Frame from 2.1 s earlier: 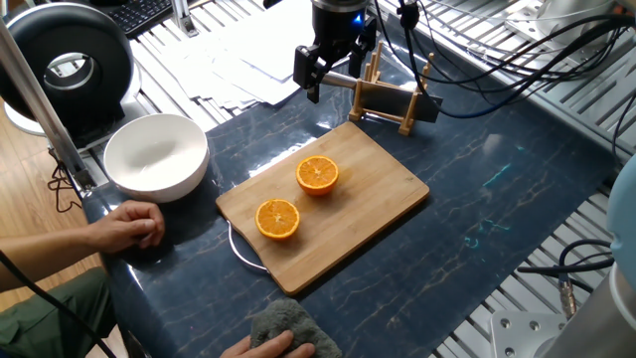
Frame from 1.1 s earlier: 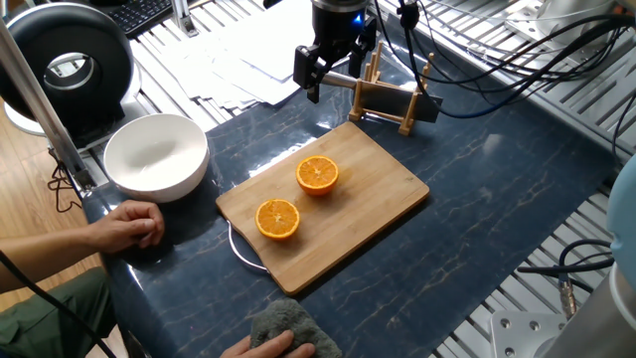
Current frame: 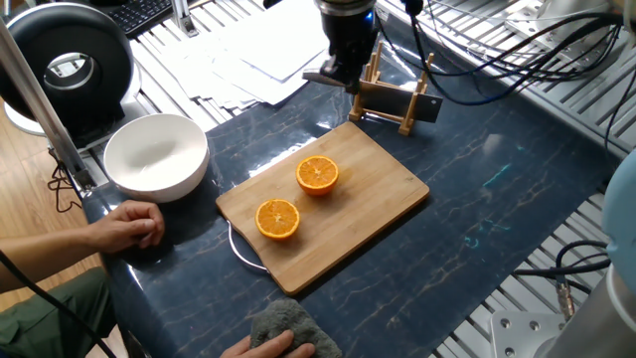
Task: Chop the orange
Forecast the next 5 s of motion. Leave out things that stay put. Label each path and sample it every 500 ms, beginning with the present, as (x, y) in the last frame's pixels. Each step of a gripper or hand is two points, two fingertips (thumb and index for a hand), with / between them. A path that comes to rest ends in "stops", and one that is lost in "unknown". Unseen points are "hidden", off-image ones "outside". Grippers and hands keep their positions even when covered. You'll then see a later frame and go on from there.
steel cleaver: (379, 96) (379, 96) (379, 96) (379, 96) (379, 96) (379, 96) (379, 96) (379, 96) (379, 96) (387, 89) (396, 82)
gripper: (352, 93)/(352, 92) (369, 86)/(370, 86) (364, 92)/(365, 92) (363, 95)/(372, 82) (374, 88)/(380, 71) (378, 89)/(382, 73) (380, 94)/(382, 80) (380, 99)/(382, 86) (382, 97)/(382, 96) (385, 96)/(385, 96) (401, 78)/(401, 77)

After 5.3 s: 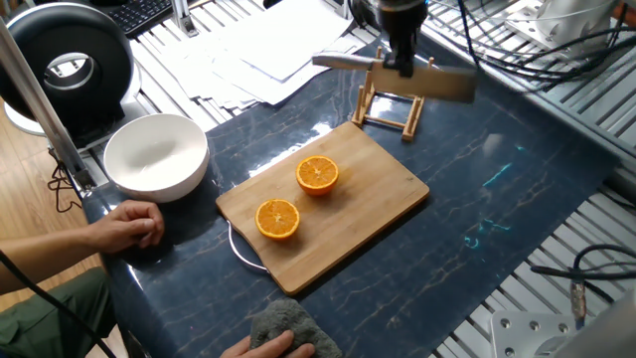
steel cleaver: (401, 78) (366, 101) (330, 124) (316, 135) (310, 144) (309, 149) stops
human hand on the left: (154, 226)/(157, 243) (154, 226)/(157, 243) (154, 226)/(157, 243) (155, 226)/(157, 243) (154, 227)/(156, 243) (165, 263)/(171, 270) (180, 268)/(192, 260) (180, 266)/(197, 252) stops
human hand on the right: (249, 338)/(291, 335) (249, 338)/(291, 335) (249, 338)/(291, 335) (249, 338)/(291, 335) (249, 338)/(291, 335) (249, 329)/(291, 335) (255, 229)/(294, 242) (284, 178)/(320, 194) (293, 170)/(329, 184) stops
gripper: (403, 78)/(403, 78) (357, 109)/(358, 108) (331, 122)/(331, 122) (315, 134)/(315, 133) (309, 144)/(310, 143) (308, 148)/(309, 148) (309, 147)/(309, 147) (308, 147)/(309, 146) (308, 145)/(309, 145) (307, 139)/(308, 139) (306, 137)/(307, 137)

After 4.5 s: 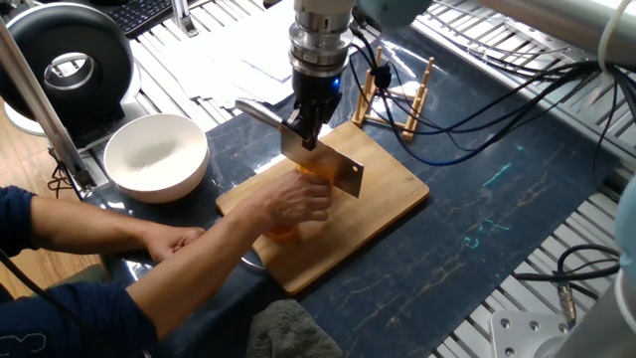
human hand on the right: (295, 171)/(329, 183) (295, 172)/(328, 182) (295, 172)/(327, 182) (295, 172)/(327, 182) (296, 172)/(327, 182) (296, 172)/(327, 182) (297, 173)/(327, 182) (297, 173)/(328, 182) (298, 174)/(329, 183) (296, 172)/(314, 173) (294, 170)/(312, 172)
gripper: (308, 140)/(308, 139) (307, 138)/(307, 137) (304, 138)/(305, 138) (303, 138)/(304, 138) (303, 139)/(304, 139) (306, 142)/(306, 141) (312, 145)/(313, 144) (315, 147)/(315, 147) (317, 148)/(318, 147) (319, 149)/(320, 149) (321, 153)/(321, 153)

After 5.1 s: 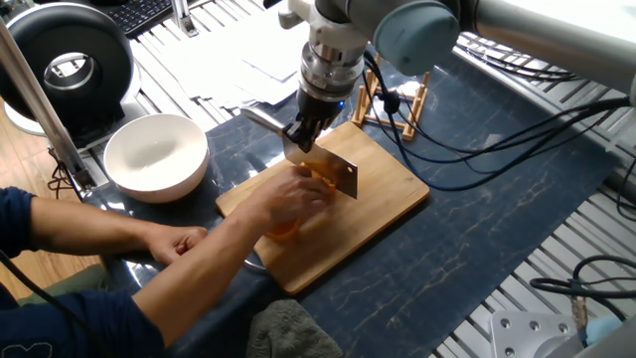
steel cleaver: (306, 155) (306, 154) (326, 153) (335, 153) (333, 144) (330, 134) (331, 120) (348, 87) (365, 57) (372, 68) (380, 80)
orange half: (318, 179) (318, 179) (338, 177) (349, 174) (349, 171) (349, 168) (349, 165) (345, 168) (328, 179) stops
human hand on the left: (183, 266)/(201, 251) (183, 266)/(201, 251) (187, 267)/(202, 255) (192, 270)/(205, 263) (193, 269)/(205, 261) (194, 268)/(206, 259) (194, 265)/(206, 256) (194, 266)/(206, 258) (196, 271)/(205, 268) (197, 269)/(204, 268) (198, 266)/(204, 268)
human hand on the right: (294, 170)/(311, 172) (294, 170)/(311, 172) (308, 170)/(331, 173) (326, 175)/(351, 177) (324, 171)/(351, 172) (323, 165)/(352, 165) (322, 152)/(358, 160) (320, 158)/(356, 158) (304, 171)/(342, 170) (280, 241)/(315, 240) (255, 310)/(288, 309)
gripper: (320, 154)/(320, 153) (320, 151)/(320, 151) (328, 150)/(329, 149) (332, 148)/(332, 148) (330, 135)/(330, 134) (324, 128)/(324, 128) (330, 113)/(331, 112) (351, 75)/(352, 75) (367, 60)/(368, 59) (378, 70)/(378, 69) (381, 80)/(381, 80)

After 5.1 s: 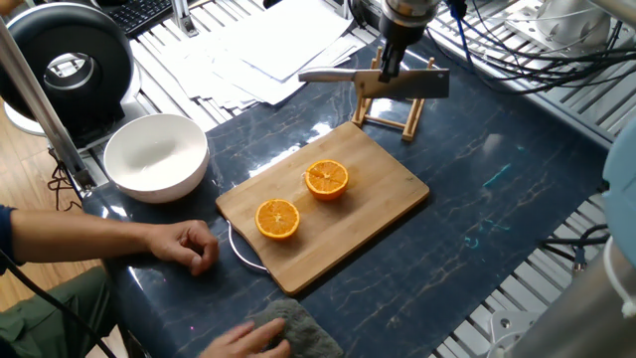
steel cleaver: (382, 83) (380, 86) (378, 90) (376, 93) (373, 97) (373, 101) (375, 104) stops
gripper: (381, 81)/(381, 81) (382, 88)/(382, 88) (379, 90)/(380, 90) (373, 92)/(374, 91) (371, 98)/(373, 92) (371, 102)/(372, 94) (373, 105)/(374, 98) (379, 112)/(379, 103) (391, 115)/(391, 107) (395, 113)/(395, 103) (392, 112)/(394, 102)

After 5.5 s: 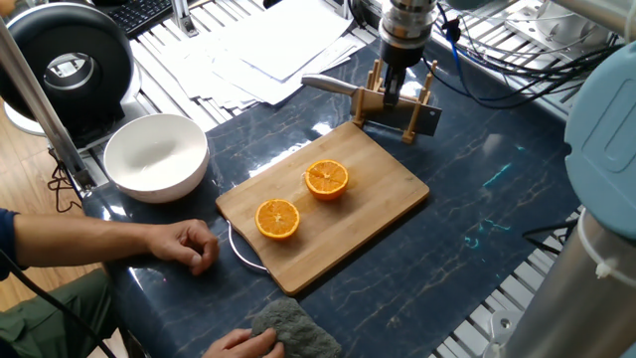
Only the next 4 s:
steel cleaver: (378, 105) (378, 105) (379, 103) (382, 96) (386, 89) (390, 79) (384, 80) (357, 101) (335, 115)
human hand on the right: (248, 332)/(273, 332) (248, 332)/(273, 332) (248, 332)/(273, 332) (248, 332)/(274, 332) (248, 332)/(274, 332) (248, 332)/(274, 332) (248, 332)/(274, 332) (246, 327)/(275, 330) (243, 318)/(276, 327)
gripper: (386, 111)/(388, 101) (383, 111)/(385, 101) (382, 110)/(383, 103) (383, 106)/(383, 105) (387, 99)/(387, 98) (396, 76)/(396, 76) (392, 82)/(392, 81) (356, 104)/(356, 104) (326, 124)/(326, 123)

